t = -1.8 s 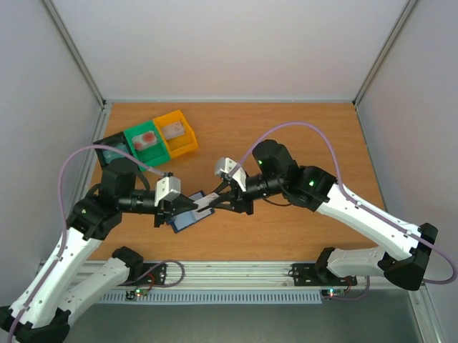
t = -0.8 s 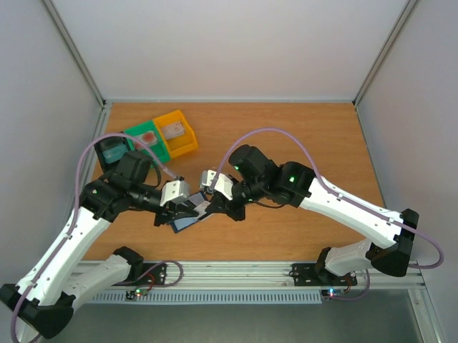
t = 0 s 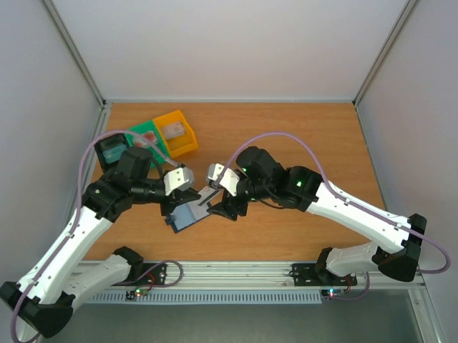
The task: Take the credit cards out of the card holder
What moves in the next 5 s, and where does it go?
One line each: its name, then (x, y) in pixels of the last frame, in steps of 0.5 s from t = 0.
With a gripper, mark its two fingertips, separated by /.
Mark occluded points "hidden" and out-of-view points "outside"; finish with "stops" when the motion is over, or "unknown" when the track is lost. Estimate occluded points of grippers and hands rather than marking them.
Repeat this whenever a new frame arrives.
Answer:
robot's left gripper: (199, 196)/(199, 196) (185, 159)/(185, 159) (178, 119)/(178, 119) (176, 118)/(176, 118) (173, 120)/(173, 121) (170, 120)/(170, 120) (169, 121)/(169, 122) (170, 122)/(170, 122) (169, 123)/(170, 125) (170, 118)/(175, 133) (177, 103)/(188, 125)
robot's right gripper: (212, 211)/(212, 185) (240, 182)/(254, 153) (250, 183)/(266, 156) (252, 186)/(268, 160) (252, 187)/(269, 162) (253, 189)/(270, 163) (249, 186)/(265, 160) (249, 187)/(264, 161) (247, 190)/(262, 164) (247, 192)/(261, 165) (254, 180)/(273, 154)

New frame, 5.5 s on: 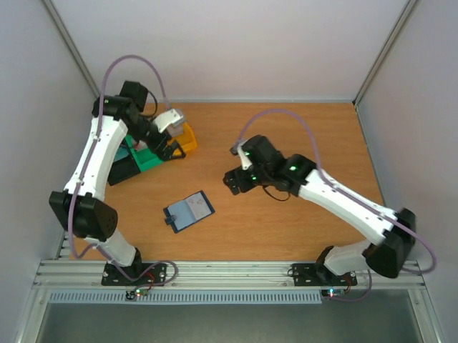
blue card holder: (190, 211) (189, 212) (188, 213) (187, 214) (187, 216) (188, 217) (188, 217) (194, 215) (212, 211) (229, 209) (229, 210)
robot's left gripper: (171, 139)/(184, 156) (163, 199)/(177, 208) (163, 210)/(177, 218) (169, 209)/(183, 215) (177, 207)/(186, 213) (156, 192)/(166, 205) (149, 213)/(155, 232) (157, 206)/(162, 225) (185, 192)/(186, 212) (208, 175)/(217, 190) (199, 201)/(217, 205)
robot's right gripper: (226, 185)/(242, 168) (207, 200)/(218, 190) (202, 209)/(212, 202) (199, 209)/(208, 205) (203, 207)/(213, 202) (208, 203)/(218, 196) (205, 203)/(214, 196) (204, 205)/(213, 199) (229, 205)/(240, 201) (242, 208)/(254, 205) (241, 211)/(252, 209)

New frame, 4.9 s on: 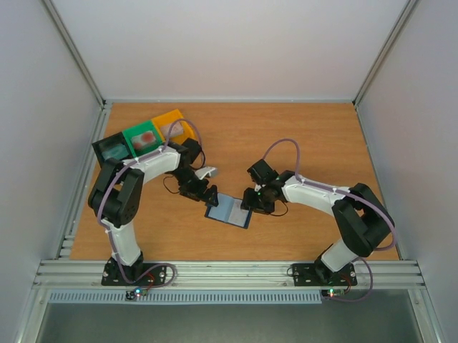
blue card holder: (229, 209) (225, 211) (224, 209) (225, 197) (223, 150) (216, 153) (215, 157) (209, 169) (203, 175) (199, 174) (197, 175)
robot's left gripper: (200, 200)/(217, 204) (207, 204)/(223, 207) (221, 203)/(232, 206) (225, 200)/(226, 200) (218, 145)/(219, 146) (205, 152)/(206, 154) (208, 154)/(208, 156) (203, 171)/(203, 172) (195, 177)/(196, 178) stops
robot's right gripper: (241, 210)/(252, 208) (238, 211)/(248, 211) (234, 211)/(243, 211) (239, 205)/(249, 203) (259, 169)/(270, 156) (257, 191)/(260, 169) (248, 170)/(251, 154) (242, 167)/(246, 153) (221, 171)/(225, 160) (215, 182)/(216, 171) (221, 184)/(223, 167)

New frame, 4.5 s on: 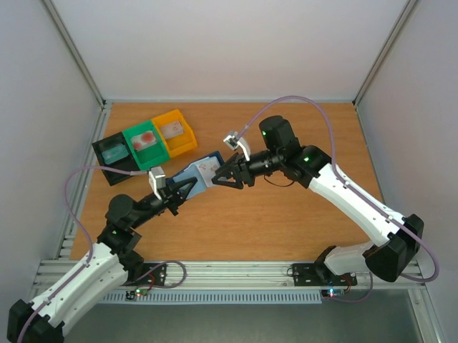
blue card holder: (198, 174) (197, 175) (195, 175) (195, 176) (195, 174) (192, 174) (191, 175) (189, 175) (196, 169) (195, 173) (207, 191)
robot's left gripper: (194, 176)/(195, 178) (193, 177)/(193, 178) (193, 177)/(193, 178) (192, 177)/(193, 178) (192, 175)/(192, 176) (191, 175)/(192, 176) (191, 175)/(192, 176) (190, 174)/(191, 175) (190, 170)/(191, 172) (187, 173)/(188, 175) (201, 190)/(202, 192)
robot's right gripper: (215, 183)/(215, 172) (220, 183)/(222, 167) (214, 188)/(214, 179) (202, 197)/(203, 184) (209, 198)/(210, 182) (187, 203)/(187, 188) (177, 217)/(176, 201) (199, 178)/(206, 164) (208, 182)/(217, 165) (220, 198)/(226, 181) (227, 209)/(235, 180)

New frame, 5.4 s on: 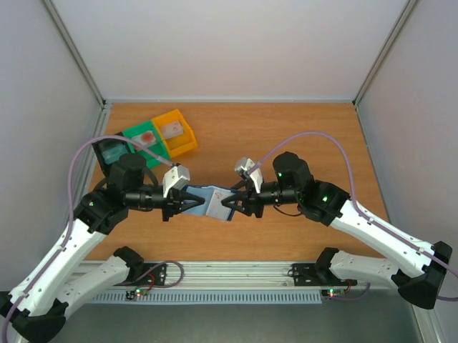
blue card holder: (208, 202) (212, 202) (231, 178) (225, 186) (218, 196) (218, 198) (218, 200) (214, 197) (208, 192) (204, 188) (205, 190)
robot's left gripper: (203, 199)/(204, 200) (202, 187)/(207, 200) (194, 178)/(204, 197) (214, 190)/(216, 200) (215, 198)/(217, 207) (218, 196)/(220, 206) (204, 181)/(211, 201) (202, 186)/(209, 212) (207, 206)/(207, 207) (197, 194)/(197, 195) (198, 196)/(199, 197)
robot's right gripper: (224, 203)/(225, 194) (230, 207)/(230, 207) (244, 183)/(244, 183) (235, 186)/(235, 186) (228, 200)/(228, 200) (226, 200)/(226, 200) (229, 200)/(229, 200) (232, 211)/(232, 211) (233, 213)/(231, 200) (235, 198)/(237, 181) (224, 192)/(228, 178)

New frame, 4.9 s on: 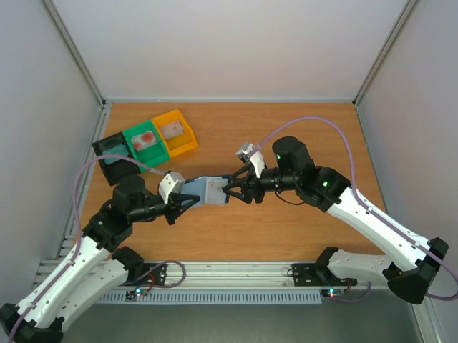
blue card holder: (205, 190) (205, 192) (205, 192) (209, 192) (213, 188) (213, 189) (212, 191) (213, 193) (213, 195) stops
robot's left gripper: (198, 196)/(199, 197) (198, 197)/(199, 198) (199, 198)/(200, 199) (200, 196)/(202, 199) (192, 185)/(202, 198) (212, 194)/(215, 205) (209, 191)/(213, 201) (211, 193)/(214, 203) (212, 198)/(213, 200) stops
robot's right gripper: (225, 192)/(228, 177) (221, 194)/(223, 184) (219, 191)/(221, 186) (221, 194)/(221, 194) (233, 180)/(233, 180) (224, 184)/(224, 184) (221, 191)/(221, 191) (220, 194)/(220, 194) (221, 196)/(221, 196) (222, 195)/(222, 195) (223, 203)/(223, 200)

